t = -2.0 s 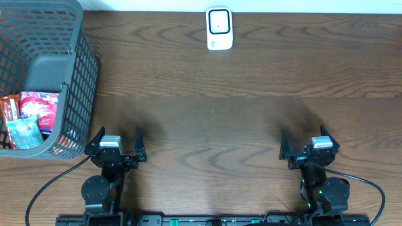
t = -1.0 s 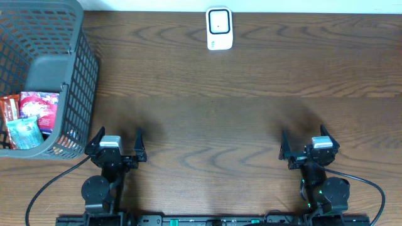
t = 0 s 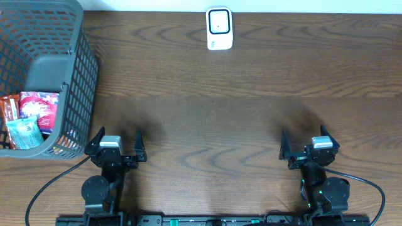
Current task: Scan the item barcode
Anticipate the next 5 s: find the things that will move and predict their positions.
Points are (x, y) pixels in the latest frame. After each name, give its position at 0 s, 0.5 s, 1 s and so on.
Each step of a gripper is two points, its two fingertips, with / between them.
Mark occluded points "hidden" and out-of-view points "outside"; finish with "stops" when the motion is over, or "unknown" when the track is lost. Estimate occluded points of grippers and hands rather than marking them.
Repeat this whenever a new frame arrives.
robot's left gripper: (105, 128)/(139, 129) (110, 128)/(141, 128) (123, 132)/(139, 125) (119, 119)/(133, 122) (109, 116)/(130, 123) (70, 89)/(95, 85) (5, 37)/(38, 5) outside outside/(24, 81) (28, 109)/(60, 95) (35, 112)/(65, 102)

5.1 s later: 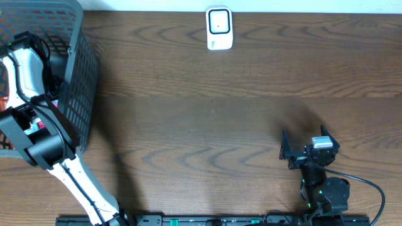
pink and purple packet: (40, 112) (33, 95) (26, 78) (97, 54) (166, 44) (226, 91) (236, 99) stops
teal packet: (26, 133) (32, 132) (39, 131) hidden hidden (39, 131) (39, 131) hidden (39, 131) stops
red snack bar: (12, 121) hidden hidden hidden (28, 117) (28, 117) (28, 117) hidden (28, 117) stops
robot's left gripper: (37, 111)/(62, 102) (51, 110)/(53, 110) (18, 61)/(21, 59) (30, 1)/outside (178, 44)/(181, 43) (232, 78)/(235, 78) (212, 76)/(242, 75) (89, 29)/(121, 8) outside/(13, 33) outside/(17, 65) (6, 109)/(31, 79)

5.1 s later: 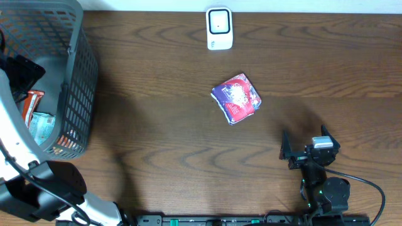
teal packet: (39, 131) (39, 131) (39, 131) hidden hidden hidden (33, 85) (56, 48) (138, 54) (196, 100) (216, 133)
robot's left gripper: (9, 110)/(34, 81) (21, 117)/(46, 91) (27, 132)/(51, 109) (37, 147)/(57, 126) (31, 132)/(50, 116) (39, 123)/(41, 121) (43, 122)/(45, 120) (40, 37)/(42, 36) (152, 60)/(154, 60) (210, 105)/(212, 105) (198, 100)/(223, 92)

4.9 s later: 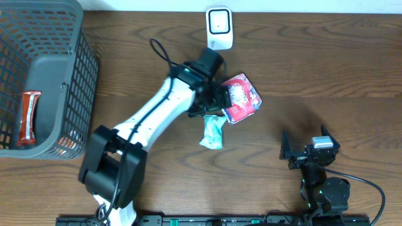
small orange and white packet: (66, 142) (66, 142) (66, 142) (66, 142) (68, 142) (72, 141) (73, 142) (73, 143) (73, 143) (74, 139) (76, 130)
robot's left gripper: (204, 110)/(228, 103) (137, 59)/(161, 43) (31, 80)/(54, 53) (17, 108)/(43, 82) (33, 123)/(59, 104) (49, 133)/(73, 112) (47, 135)/(69, 111) (44, 142)/(62, 115) (67, 146)/(82, 121) (68, 141)/(76, 129) (67, 124)/(68, 123)

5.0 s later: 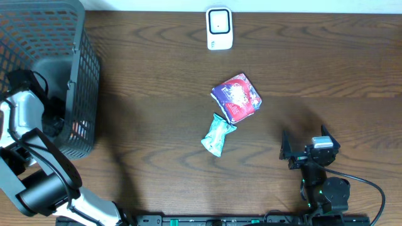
small orange and white packet: (76, 129) (76, 128) (75, 128) (45, 81) (74, 43) (201, 66) (188, 87) (182, 94) stops
robot's left gripper: (67, 123)/(68, 122) (68, 134)/(83, 107) (76, 130)/(79, 125) (54, 84)/(55, 81) (72, 26)/(74, 23) (209, 72)/(212, 72) (191, 94)/(211, 92) (171, 71)/(192, 67) (19, 47)/(41, 28) (14, 100)/(37, 86) (26, 109)/(47, 101)

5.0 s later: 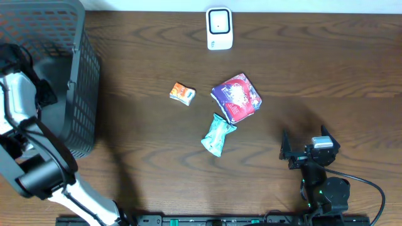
red snack bar: (33, 120) (33, 120) (33, 120) (48, 107) (72, 95) hidden (72, 95) (72, 95) (72, 95) (71, 97) (70, 99)
robot's left gripper: (26, 109)/(47, 101) (26, 116)/(46, 109) (38, 119)/(40, 118) (39, 93)/(40, 93) (68, 17)/(70, 17) (74, 23)/(88, 21) (14, 62)/(41, 40) (47, 83)/(67, 61) (56, 90)/(75, 70) (61, 91)/(69, 83) (59, 107)/(68, 98)

